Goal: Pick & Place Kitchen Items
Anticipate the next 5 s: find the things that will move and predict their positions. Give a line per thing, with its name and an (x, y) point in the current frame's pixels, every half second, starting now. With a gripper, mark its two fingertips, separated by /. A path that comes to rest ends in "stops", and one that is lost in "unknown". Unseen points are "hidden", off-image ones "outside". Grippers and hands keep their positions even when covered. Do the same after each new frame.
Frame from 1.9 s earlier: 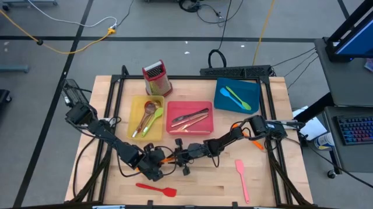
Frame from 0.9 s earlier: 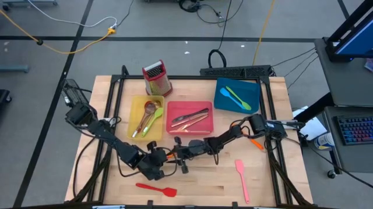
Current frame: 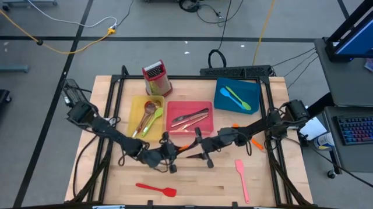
small orange spatula: (177, 150) (178, 145) (178, 146) (179, 144) (180, 145) (181, 146) (183, 147) (198, 135) (223, 115) (240, 103) (245, 99)
robot's left gripper: (187, 149)/(187, 149) (188, 142)/(188, 142) (189, 144)/(189, 144) (190, 141)/(190, 141) (190, 141)/(190, 142) (189, 144)/(189, 145) (188, 142)/(189, 147) stops
robot's right gripper: (186, 157)/(184, 151) (188, 157)/(186, 151) (186, 147)/(185, 139) (187, 148)/(185, 141) (186, 144)/(185, 143) (186, 146)/(185, 145) (187, 148)/(187, 147) (203, 139)/(203, 138) (224, 109)/(224, 108) (234, 95)/(234, 94) (240, 93)/(241, 92)

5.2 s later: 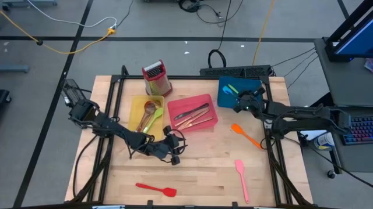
robot's left gripper: (186, 140)/(188, 145) (187, 135)/(189, 141) (186, 135)/(188, 141) (186, 136)/(188, 141) (187, 136)/(188, 141) (187, 138)/(188, 144) (184, 156)/(184, 161) (160, 176)/(160, 181) (146, 186)/(146, 192) (142, 183)/(143, 189) (142, 185)/(143, 188)
robot's right gripper: (241, 92)/(242, 91) (237, 90)/(238, 88) (229, 92)/(232, 88) (223, 94)/(228, 89) (219, 97)/(223, 93) (215, 102)/(218, 97) (211, 120)/(213, 114) (211, 124)/(213, 118) (211, 124)/(213, 118) (211, 125)/(213, 119) (212, 134)/(213, 128)

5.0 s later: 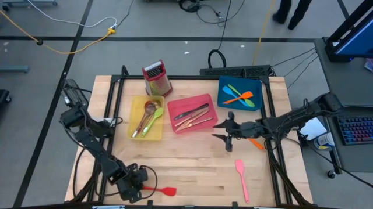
red spatula: (157, 189) (157, 189) (157, 189) (157, 189) (157, 188) (163, 182) (175, 172) (186, 162) (188, 158) (189, 154) (190, 152)
robot's left gripper: (142, 185)/(143, 188) (152, 181)/(152, 181) (160, 179)/(160, 182) (149, 188)/(148, 193) (150, 184)/(150, 188) (157, 184)/(157, 186) (173, 169)/(174, 171) (181, 163)/(181, 165) (183, 159)/(183, 161) (184, 154)/(184, 156) (184, 154)/(184, 156)
robot's right gripper: (212, 134)/(213, 128) (206, 155)/(205, 148) (200, 165)/(199, 158) (200, 165)/(199, 158) (200, 163)/(198, 156) (200, 164)/(198, 156) (201, 164)/(199, 157) (202, 156)/(204, 151) (201, 155)/(203, 151) (200, 155)/(202, 151) (200, 150)/(200, 148)

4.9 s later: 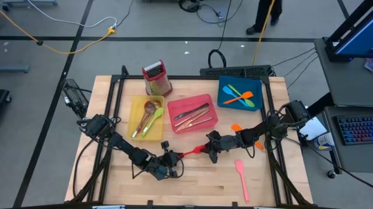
red spatula: (190, 152) (191, 152) (193, 154) (200, 144) (231, 118) (236, 103) (237, 98) (234, 98) (236, 95) stops
robot's right gripper: (200, 150)/(200, 148) (200, 151)/(200, 150) (203, 155)/(203, 154) (212, 144)/(212, 143) (230, 119)/(230, 119) (243, 105)/(244, 105) (246, 106)/(246, 105) (238, 102)/(239, 102) (246, 94)/(249, 93) (244, 94)/(248, 91) (235, 98)/(240, 95)

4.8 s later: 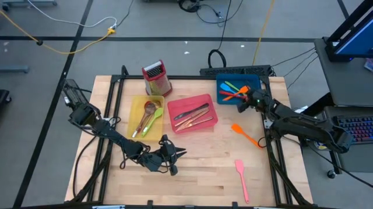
robot's left gripper: (186, 150)/(187, 152) (186, 150)/(187, 152) (186, 150)/(187, 152) (186, 150)/(187, 152) (186, 150)/(187, 152) (187, 150)/(187, 152) (189, 138)/(190, 140) (191, 132)/(192, 134) (192, 132)/(193, 134) (192, 132)/(193, 134) (192, 128)/(193, 130)
robot's right gripper: (240, 96)/(245, 93) (230, 100)/(233, 97) (223, 116)/(224, 111) (223, 137)/(222, 130) (224, 140)/(222, 133) (224, 140)/(222, 134) (224, 140)/(223, 134) (225, 141)/(225, 135) (230, 142)/(229, 136) (246, 147)/(248, 142) (253, 145)/(256, 140)

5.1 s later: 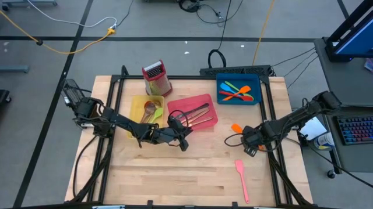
large orange spatula: (247, 136) (248, 135) (247, 136) (246, 136) (246, 136) (245, 136) (241, 136) (239, 137) stops
robot's left gripper: (192, 128)/(193, 130) (193, 131)/(194, 132) (193, 133)/(194, 135) (193, 133)/(194, 135) (193, 133)/(194, 135) (193, 134)/(194, 136) (193, 134)/(194, 135) (194, 133)/(194, 135) (198, 135)/(199, 137) stops
robot's right gripper: (253, 144)/(256, 140) (254, 140)/(256, 136) (251, 140)/(251, 139) (250, 138)/(251, 137) (244, 135)/(245, 133) (245, 135)/(247, 133) (238, 133)/(238, 133) (232, 138)/(232, 138) (228, 139)/(229, 137) (235, 142)/(236, 138) (237, 141)/(238, 138)

